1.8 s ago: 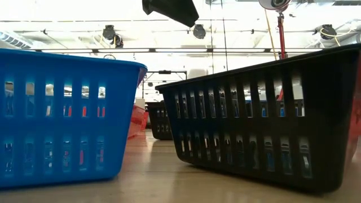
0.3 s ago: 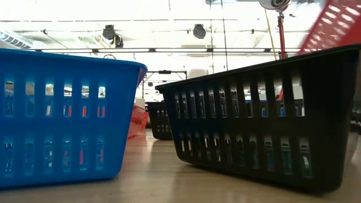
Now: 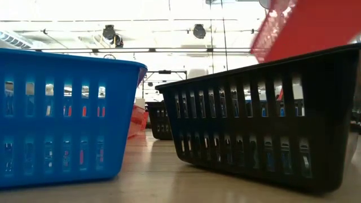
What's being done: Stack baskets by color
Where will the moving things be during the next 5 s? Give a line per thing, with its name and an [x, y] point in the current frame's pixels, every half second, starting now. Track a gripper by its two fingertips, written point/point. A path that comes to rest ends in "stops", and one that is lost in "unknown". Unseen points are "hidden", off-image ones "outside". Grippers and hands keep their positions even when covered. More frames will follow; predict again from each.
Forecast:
red plastic basket: [316, 28] [254, 12] [230, 20] [224, 28] [219, 35] [209, 39] [166, 30] [135, 24] [116, 49] [109, 76] [107, 96]
robot's left gripper: outside outside outside [216, 6]/outside [216, 7]/[216, 7] [203, 8]/[203, 8] outside outside [92, 28]/[92, 29] [91, 65]/[90, 65] [91, 73]/[90, 73]
robot's right gripper: outside outside outside [250, 10]/[250, 10] [246, 9]/[246, 8] outside outside outside outside stops

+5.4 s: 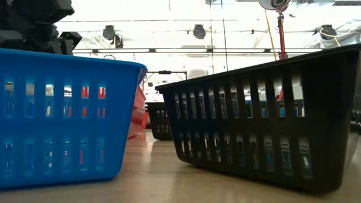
red plastic basket: [106, 103] [105, 107] [105, 117] stops
blue plastic basket: [59, 117] [59, 117] [59, 117] [59, 117] [59, 117] [59, 117] [59, 117] [59, 117] [62, 115] [67, 104] [65, 72]
black plastic basket: [264, 120] [264, 120] [264, 120] [264, 120] [264, 120] [264, 120] [264, 120] [264, 120] [264, 120] [264, 120] [285, 121]
robot's left gripper: [90, 85]/[89, 85] [92, 85]/[86, 89] [98, 78]/[89, 82] [105, 78]/[100, 81] [113, 59]/[108, 57] [113, 20]/[103, 9] outside outside outside outside outside

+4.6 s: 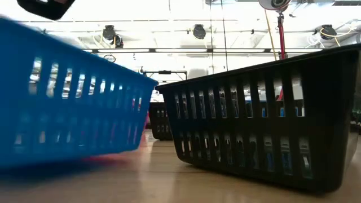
blue plastic basket: [68, 101] [65, 65] [62, 79] [71, 72] [81, 66] [93, 58] [121, 50] [183, 13] [231, 10] [240, 21] [239, 27]
black plastic basket: [264, 120] [290, 121] [290, 121] [290, 121] [290, 121] [290, 121] [305, 121] [309, 121] stops
robot's right gripper: outside outside outside outside outside outside outside outside outside outside [241, 3]/[240, 3]

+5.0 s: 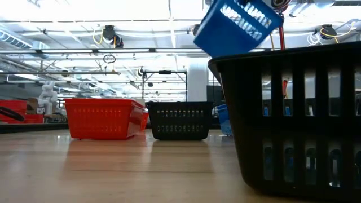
blue plastic basket: [239, 27] [247, 61] [252, 73] [254, 85] [256, 95] [258, 106] [260, 115] stops
robot's left gripper: outside outside outside outside outside outside outside outside outside outside [342, 48]/outside
robot's right gripper: [241, 3]/[240, 3] [250, 49]/[249, 49] [251, 59]/[251, 59] [254, 68]/[254, 68] [257, 75]/[257, 75] [258, 89]/[258, 88] [256, 79]/[251, 75] [282, 0]/[269, 8] outside outside outside

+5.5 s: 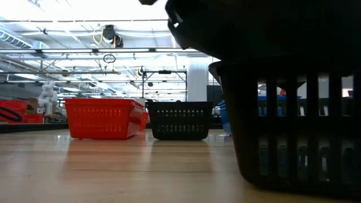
black plastic basket: [306, 123] [302, 106] [281, 54] [246, 9] [211, 2] [203, 28] [195, 53] [191, 82] [185, 98] [180, 114] [183, 117]
robot's left gripper: [299, 85]/[353, 72] [309, 92]/[312, 92] outside outside outside outside [188, 23]/[188, 24] [180, 71]/[180, 72] [176, 77]/[176, 78] [172, 86]/[170, 92] [166, 68]/[163, 73]

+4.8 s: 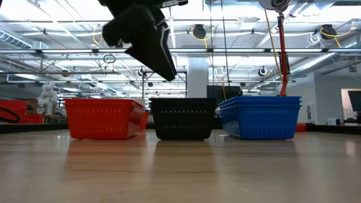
red plastic basket: [130, 121] [130, 121] [130, 121] [130, 121] [130, 121] [129, 108] [128, 85] [126, 63] [119, 48] [107, 38] [103, 50]
robot's left gripper: [175, 75]/[173, 81] [149, 56]/[149, 60] [129, 86]/[133, 89] [129, 100]/[135, 101] [131, 116]/[137, 118] [133, 106]/[133, 106] [128, 75]/[128, 75] [116, 57]/[116, 57] [100, 17]/[100, 17] [83, 0]/[83, 0] [82, 37]/[81, 37]

